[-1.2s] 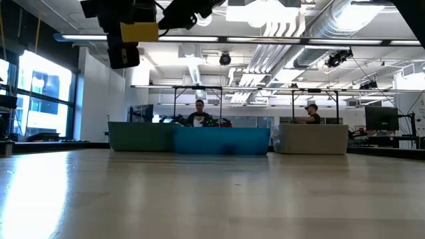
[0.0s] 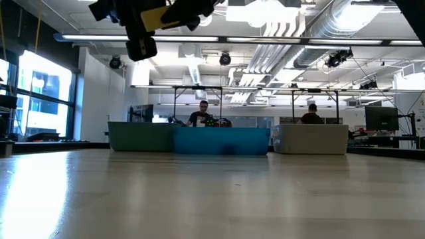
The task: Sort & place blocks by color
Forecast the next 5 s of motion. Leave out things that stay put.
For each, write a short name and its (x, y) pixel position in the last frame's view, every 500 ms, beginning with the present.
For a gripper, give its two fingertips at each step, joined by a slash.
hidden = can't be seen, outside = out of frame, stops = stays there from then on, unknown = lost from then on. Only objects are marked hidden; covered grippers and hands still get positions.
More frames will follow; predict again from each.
yellow block: (160, 18) (198, 51) (236, 84) (270, 99) (297, 119) hidden hidden hidden hidden hidden hidden
robot's left gripper: (156, 23)/(154, 9) (165, 47)/(164, 36) (172, 59)/(174, 51) (179, 54)/(181, 47) (183, 51)/(185, 44) (183, 54)/(185, 47) (188, 47)/(190, 40) (183, 25)/(185, 17) (146, 20)/(145, 10) (118, 37)/(113, 27) (110, 67)/(104, 58)
robot's right gripper: (163, 22)/(162, 24) (194, 60)/(194, 60) (239, 88)/(239, 88) (273, 99)/(273, 99) (300, 122)/(301, 121) (301, 129)/(304, 129) (277, 111)/(280, 111) (254, 92)/(256, 94) (239, 82)/(242, 85) (235, 72)/(237, 75) (248, 67)/(250, 69)

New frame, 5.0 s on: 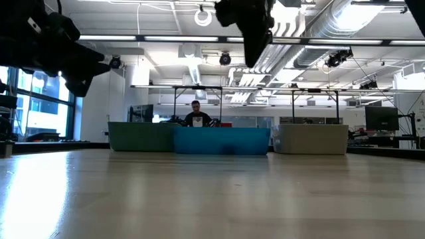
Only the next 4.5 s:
robot's right gripper: (248, 67)/(250, 69) (274, 44)/(275, 46) (308, 60)/(308, 64) (320, 79)/(319, 83) (324, 72)/(323, 77) (327, 77)/(328, 83) stops

